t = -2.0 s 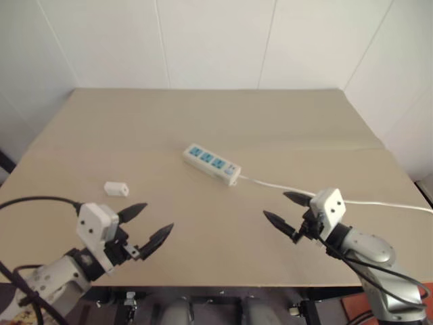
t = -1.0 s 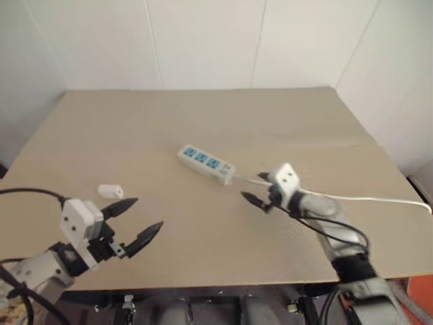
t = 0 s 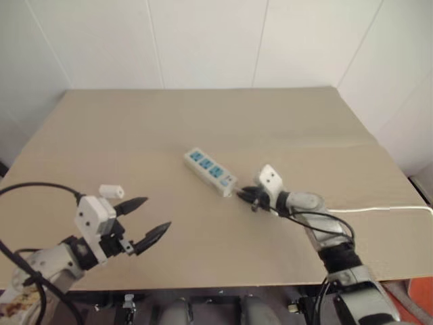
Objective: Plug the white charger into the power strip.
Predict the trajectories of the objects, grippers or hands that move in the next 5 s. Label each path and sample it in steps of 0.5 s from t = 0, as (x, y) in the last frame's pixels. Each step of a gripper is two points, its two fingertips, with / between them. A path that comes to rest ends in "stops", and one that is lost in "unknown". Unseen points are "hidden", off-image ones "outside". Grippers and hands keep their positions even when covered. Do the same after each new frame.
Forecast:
white power strip with blue sockets: (210, 172) (216, 187) (220, 198) (216, 197) (215, 198) (213, 198) (203, 205) (192, 215) (189, 217) (192, 217) (192, 220)
white charger: (112, 192) (112, 192) (112, 192) (109, 193) (108, 193) (108, 194) hidden (101, 194) (101, 194) (103, 194) (112, 191)
left gripper: (148, 198)/(171, 221) (150, 197)/(173, 222) (152, 197)/(174, 222) (153, 197)/(176, 221) (155, 197)/(177, 222) (156, 197)/(178, 222) (153, 182)/(173, 209) (127, 142)/(137, 172) (97, 160)/(89, 188) (104, 180)/(93, 203) (113, 185)/(112, 201)
right gripper: (241, 188)/(236, 193) (254, 204)/(245, 214) (268, 212)/(253, 230) (256, 203)/(239, 221) (246, 201)/(228, 217) (236, 200)/(216, 214) (228, 204)/(212, 222) (216, 202)/(211, 229) (214, 202)/(209, 229) (216, 204)/(212, 231) (217, 207)/(211, 234)

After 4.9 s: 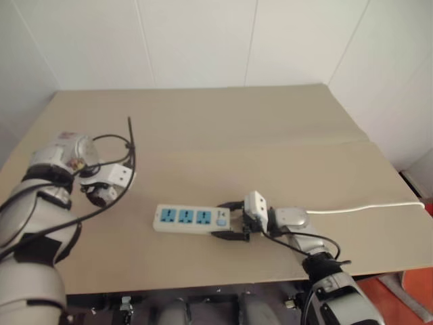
white power strip with blue sockets: (191, 219) (192, 221) (187, 223) (188, 225) (188, 225) (188, 225) (188, 225) (186, 227) (186, 228) (187, 228) (190, 228)
white charger: (106, 194) (139, 179) (216, 177) (205, 210) (205, 215) (203, 217) (201, 218) (197, 223) (197, 224) (197, 225) (201, 224)
left gripper: (106, 188)/(104, 205) (140, 173)/(143, 186) (219, 167)/(227, 182) (209, 202)/(216, 217) (209, 207)/(214, 221) (207, 209)/(212, 224) (205, 209)/(210, 225) (202, 215)/(206, 230) (198, 216)/(200, 235) (192, 215)/(193, 239) (167, 202)/(165, 233)
right gripper: (216, 207)/(210, 234) (217, 207)/(212, 234) (212, 209)/(207, 236) (214, 210)/(208, 238) (214, 210)/(208, 238) (213, 210)/(208, 238) (212, 211)/(207, 238) (210, 212)/(205, 239) (210, 213)/(206, 240) (211, 213)/(206, 240) (214, 212)/(211, 243)

